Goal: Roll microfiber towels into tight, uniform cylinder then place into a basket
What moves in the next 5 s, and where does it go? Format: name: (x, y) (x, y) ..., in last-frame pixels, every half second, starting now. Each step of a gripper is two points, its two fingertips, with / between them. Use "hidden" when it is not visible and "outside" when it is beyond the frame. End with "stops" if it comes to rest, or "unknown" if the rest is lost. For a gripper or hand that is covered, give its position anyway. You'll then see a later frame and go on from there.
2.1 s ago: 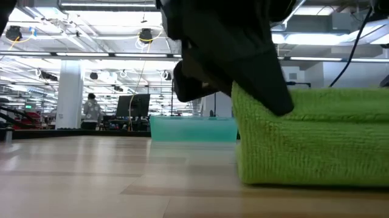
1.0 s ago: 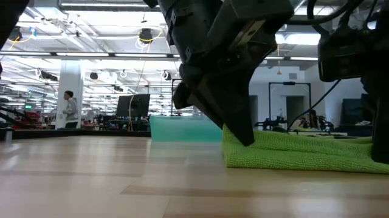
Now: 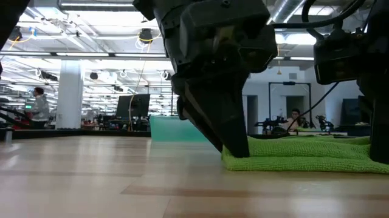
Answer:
left gripper: (243, 157)/(227, 154) (252, 102)/(244, 99) (295, 139)/(282, 133) (282, 150)/(268, 142) (270, 161)/(255, 150) (265, 165)/(249, 153) stops
right gripper: (380, 162)/(377, 153) (385, 161)/(381, 152) (385, 161)/(381, 152) (383, 160)/(376, 149) (382, 158)/(371, 145) outside outside outside outside outside outside

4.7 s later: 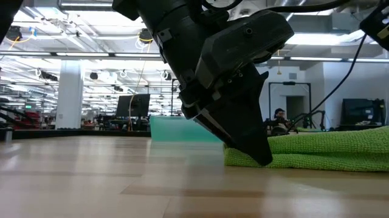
green microfiber towel: (320, 151) (320, 151) (320, 151) (320, 151) (319, 151) (315, 151) (309, 151) (305, 152) (306, 151) (303, 149) (303, 148)
left gripper: (267, 165)/(251, 153) (267, 164)/(252, 153) (267, 164)/(252, 153) (268, 164)/(252, 153) (268, 163)/(252, 153) (268, 163)/(252, 153) (269, 163)/(253, 153) (270, 163)/(254, 152) (272, 163)/(256, 152) (272, 118)/(255, 115) (288, 107)/(269, 108)
right gripper: outside outside outside outside outside (380, 156)/(368, 147) (366, 152)/(347, 147) (357, 158)/(344, 150) stops

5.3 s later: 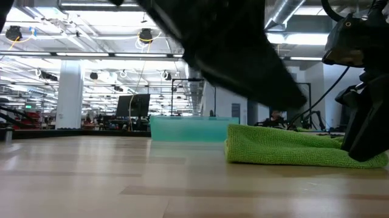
left gripper: (300, 107)/(280, 109) (277, 134)/(259, 132) (262, 150)/(245, 145) stops
right gripper: (358, 160)/(346, 151) (358, 160)/(346, 151) (357, 160)/(345, 151) (356, 160)/(343, 151) (360, 161)/(344, 151) (365, 161)/(344, 150) (377, 155)/(349, 148) (380, 154)/(352, 148) (366, 123)/(345, 118) (349, 83)/(336, 81) (335, 51)/(329, 51)

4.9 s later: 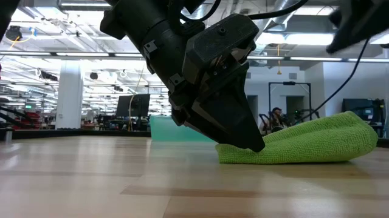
green microfiber towel: (303, 142) (303, 142) (303, 142) (303, 142) (303, 142) (301, 144) (300, 148) stops
left gripper: (260, 151)/(243, 147) (260, 151)/(243, 147) (260, 151)/(243, 147) (260, 151)/(243, 147) (260, 151)/(243, 147) (260, 151)/(243, 147) (258, 153)/(243, 147) (257, 153)/(242, 147) (255, 151)/(241, 145) (254, 143)/(241, 138) (255, 131)/(243, 126)
right gripper: (335, 51)/(329, 51) outside outside outside (386, 116)/(346, 99) (349, 143)/(324, 123) (358, 158)/(339, 137) (360, 166)/(348, 146) (355, 164)/(349, 148) (356, 164)/(350, 148) (359, 165)/(352, 148)

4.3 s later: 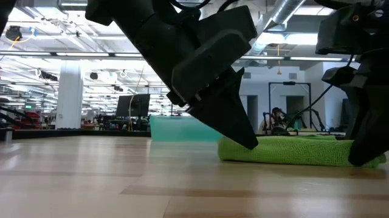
green microfiber towel: (301, 151) (301, 150) (302, 149) (302, 148) (305, 150) (308, 151) (310, 151) (302, 153) (282, 156) (268, 157) (262, 157)
left gripper: (253, 148)/(241, 142) (255, 135)/(243, 131) (256, 123)/(244, 119) (258, 111)/(246, 108) (260, 130)/(248, 126) (262, 150)/(249, 144) (259, 154)/(241, 149) (237, 146)/(211, 144) (205, 155)/(179, 151) (192, 162)/(167, 156) (189, 163)/(163, 157)
right gripper: (355, 164)/(349, 148) (358, 165)/(351, 148) (361, 165)/(353, 148) (363, 165)/(355, 148) (370, 166)/(360, 149) (376, 167)/(365, 149) (380, 168)/(368, 149) outside outside (345, 147)/(332, 139) (339, 152)/(326, 143)

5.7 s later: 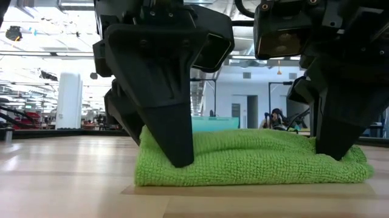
green microfiber towel: (252, 158) (250, 154) (244, 148) (237, 147) (237, 150) (240, 156) (238, 158) (233, 154) (230, 150) stops
left gripper: (184, 165)/(157, 159) (187, 155)/(161, 149) (182, 123)/(164, 118) (188, 83)/(178, 78) (203, 102)/(197, 90) (185, 164)/(186, 144) (184, 175)/(176, 157) (180, 177)/(172, 157) (175, 178)/(173, 156) stops
right gripper: (331, 160)/(318, 148) (330, 159)/(317, 148) (326, 158)/(314, 147) (322, 158)/(310, 146) (320, 157)/(308, 145) (318, 157)/(307, 145) (314, 154)/(302, 142) (306, 130)/(296, 122) (330, 74)/(316, 72) (343, 87)/(316, 77) (325, 123)/(294, 105)

